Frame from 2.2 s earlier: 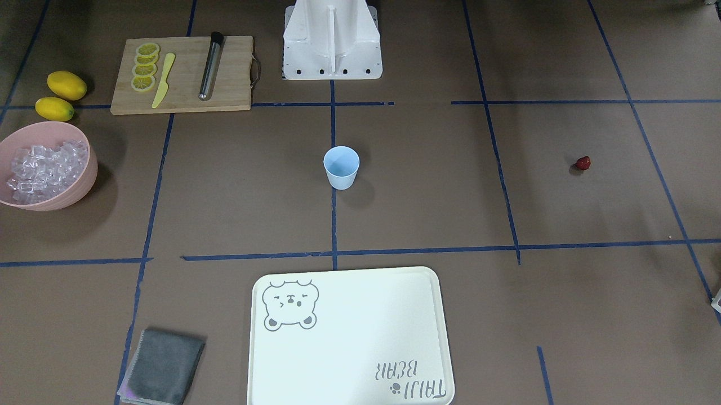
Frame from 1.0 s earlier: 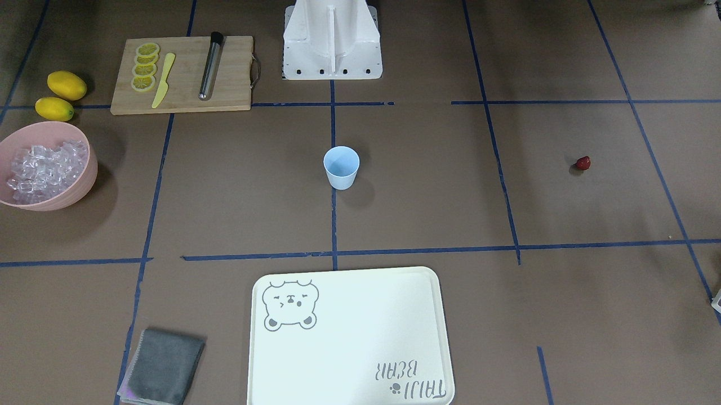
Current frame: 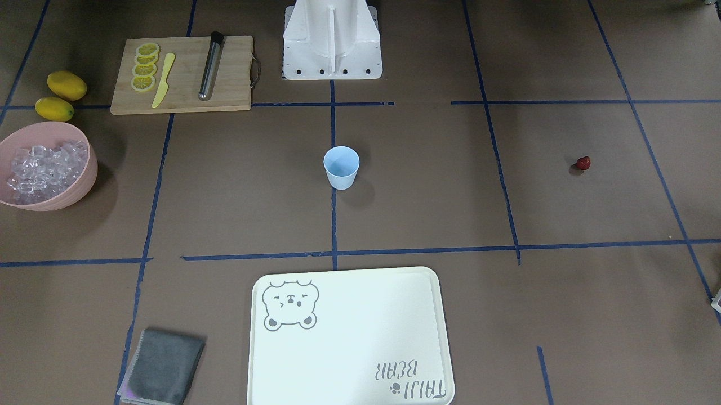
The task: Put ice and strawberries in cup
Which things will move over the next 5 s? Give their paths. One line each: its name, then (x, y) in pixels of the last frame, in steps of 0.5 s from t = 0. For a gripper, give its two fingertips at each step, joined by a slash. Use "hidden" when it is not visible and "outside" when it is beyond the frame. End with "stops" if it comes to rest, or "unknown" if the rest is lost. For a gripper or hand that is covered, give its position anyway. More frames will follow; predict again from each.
clear ice cube: (33, 156) (33, 156) (33, 156) (33, 156) (33, 156) (32, 156) (29, 154) (31, 153) (73, 151) (115, 149) (173, 150)
left gripper: outside outside (46, 137)/(0, 150) (50, 140)/(6, 153) (55, 145)/(14, 157) (55, 148)/(19, 159) (45, 151)/(20, 158) (39, 153)/(24, 156) (81, 152)/(67, 155) (123, 150)/(109, 154) (181, 151)/(167, 154)

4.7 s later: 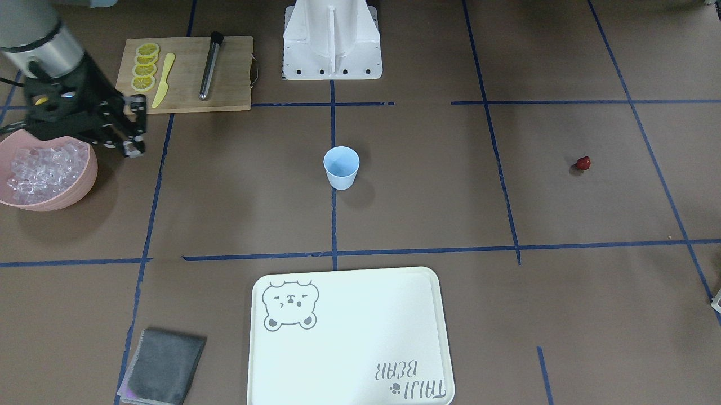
clear ice cube: (132, 149) (200, 151) (268, 153) (336, 155) hidden hidden hidden hidden hidden hidden hidden
left gripper: (140, 150)/(126, 153) (208, 153)/(194, 155) (275, 156)/(262, 157) (343, 159)/(330, 159) (338, 163)/(313, 165) (331, 167)/(292, 171) (303, 170)/(254, 177) (197, 162)/(145, 177) (91, 155)/(36, 177) (56, 160)/(3, 177) (51, 169)/(1, 178)

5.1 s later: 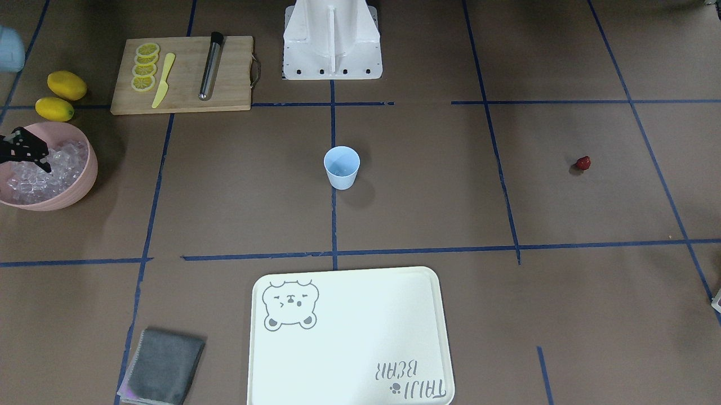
clear ice cube: (45, 174) (45, 174) (45, 174) (45, 174) (40, 171) (29, 162) (60, 160) (166, 148) (268, 138) (331, 133) (339, 139)
left gripper: (50, 171)/(0, 178) (58, 170)/(9, 181) (65, 169)/(19, 184) (58, 172)/(32, 181) (49, 170)/(34, 175) (38, 162)/(23, 166) (70, 160)/(55, 165) (176, 149)/(161, 154) (276, 141)/(262, 143) (337, 138)/(324, 138) (345, 143)/(332, 143)

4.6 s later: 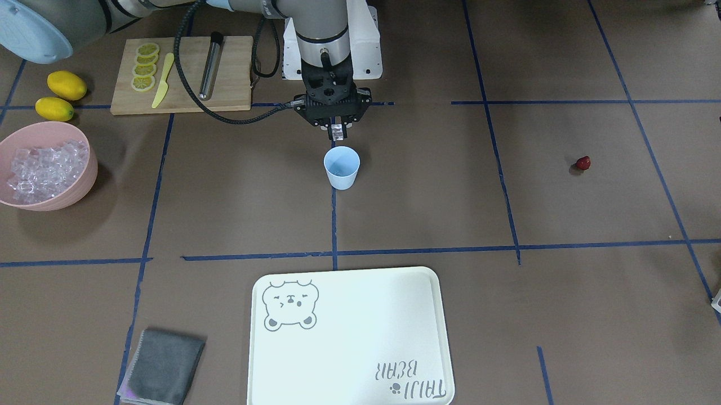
clear ice cube: (338, 133) (339, 140) (340, 146) (333, 148) (332, 154) (346, 172) stops
left gripper: (345, 137)/(331, 137) (345, 144)/(332, 144) (346, 151)/(333, 151) (353, 152)/(326, 154) (365, 147)/(320, 151) (373, 144)/(326, 148) (365, 151)/(316, 155) (271, 155)/(219, 165) (170, 159)/(115, 176) (95, 148)/(56, 163) (26, 139)/(0, 150)

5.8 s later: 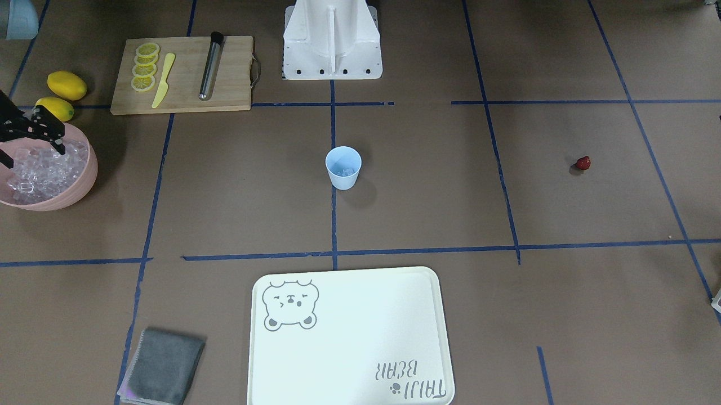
clear ice cube: (60, 159) (60, 159) (60, 159) (60, 159) (59, 158) (57, 153) (97, 147) (185, 141) (273, 134) (328, 140) (344, 153)
left gripper: (63, 153)/(11, 168) (73, 157)/(26, 171) (72, 157)/(35, 167) (69, 156)/(45, 163) (66, 155)/(52, 158) (63, 149)/(49, 153) (104, 143)/(89, 147) (192, 137)/(177, 141) (280, 131)/(265, 134) (335, 139)/(321, 140) (356, 143)/(333, 145)

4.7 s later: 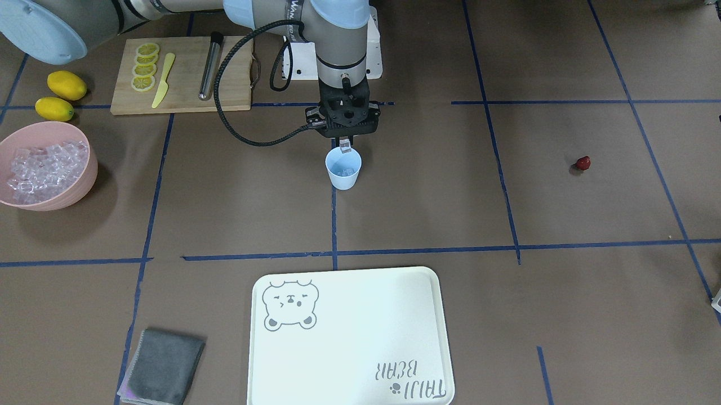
clear ice cube: (345, 145) (343, 157) (341, 169) stops
left gripper: (351, 144)/(338, 145) (360, 143)/(330, 146) (363, 143)/(319, 147) (302, 155)/(253, 165) (241, 168)/(187, 183) outside outside outside outside outside outside
right gripper: outside outside outside outside outside outside outside outside outside (695, 130)/(717, 132) (665, 141)/(710, 143)

